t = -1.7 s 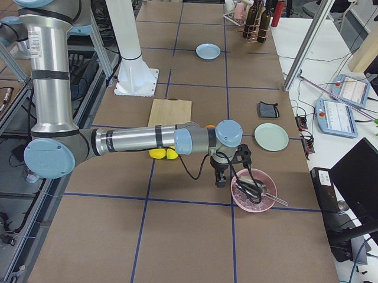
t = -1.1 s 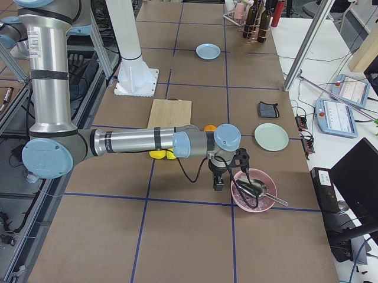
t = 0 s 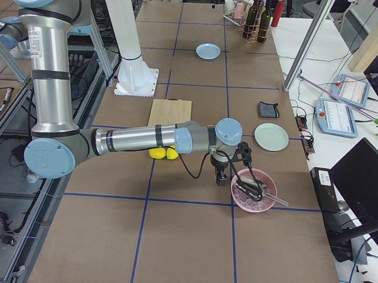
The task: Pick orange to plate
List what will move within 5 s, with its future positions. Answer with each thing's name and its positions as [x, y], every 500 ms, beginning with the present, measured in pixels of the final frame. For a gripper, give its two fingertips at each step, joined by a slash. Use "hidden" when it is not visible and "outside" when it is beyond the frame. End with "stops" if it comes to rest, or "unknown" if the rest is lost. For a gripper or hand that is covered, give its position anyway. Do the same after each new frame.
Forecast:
light blue plate: [208, 51] [208, 51] [208, 51] [208, 51] [208, 52] [208, 52] [210, 62] [210, 71] [207, 78] [205, 85] [204, 85]
robot's left gripper: [216, 9]/[213, 13] [212, 30]/[211, 35] [209, 39]/[208, 45] [208, 43]/[208, 46] [208, 45]/[208, 47] [208, 46]/[208, 47] [213, 50]/[213, 50] [205, 68]/[205, 68] [201, 76]/[201, 76] [201, 74]/[202, 75] [201, 68]/[203, 70]
robot's right gripper: [215, 162]/[218, 181] [214, 160]/[218, 179] [213, 159]/[216, 178] [213, 159]/[216, 178] [213, 158]/[217, 178] [214, 157]/[217, 177] [215, 155]/[219, 174] [216, 153]/[220, 172] [216, 151]/[220, 170] [217, 143]/[222, 161] [217, 126]/[219, 141]

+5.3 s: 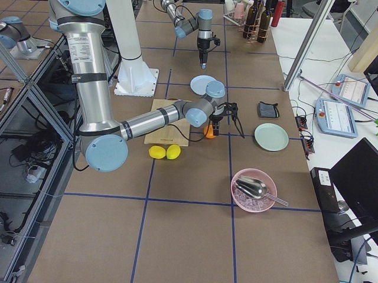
orange: [211, 131] [211, 131] [211, 131] [211, 131] [211, 131] [211, 131] [211, 126] [210, 108] [209, 90] [207, 80] [206, 83]
robot's left gripper: [201, 67]/[202, 70] [201, 67]/[202, 69] [200, 66]/[202, 68] [200, 65]/[202, 68] [200, 65]/[202, 67] [200, 65]/[202, 67] [200, 65]/[201, 67] [201, 61]/[202, 63] [202, 55]/[204, 56] stops
robot's right gripper: [216, 121]/[216, 135] [212, 121]/[212, 134] [212, 122]/[212, 135] [210, 124]/[211, 136] [209, 125]/[210, 137] [211, 125]/[211, 137] [211, 125]/[212, 135] [214, 94]/[213, 104] [210, 75]/[208, 85] [208, 78]/[206, 87] [207, 80]/[204, 90]

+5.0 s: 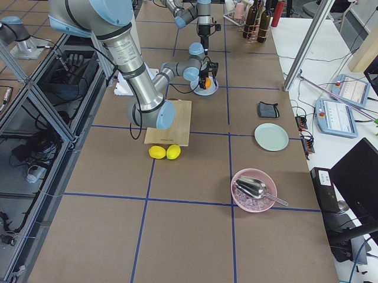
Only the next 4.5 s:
robot's left gripper: [203, 54]/[204, 56] [203, 54]/[205, 56] [204, 51]/[206, 52] [209, 39]/[208, 42] [218, 14]/[214, 18] outside outside outside stops
robot's right gripper: [207, 80]/[204, 90] [206, 76]/[203, 87] [205, 76]/[202, 89] [217, 108]/[216, 123] [218, 159]/[223, 177] [213, 169]/[219, 190] [212, 167]/[218, 187] [212, 164]/[218, 183] stops

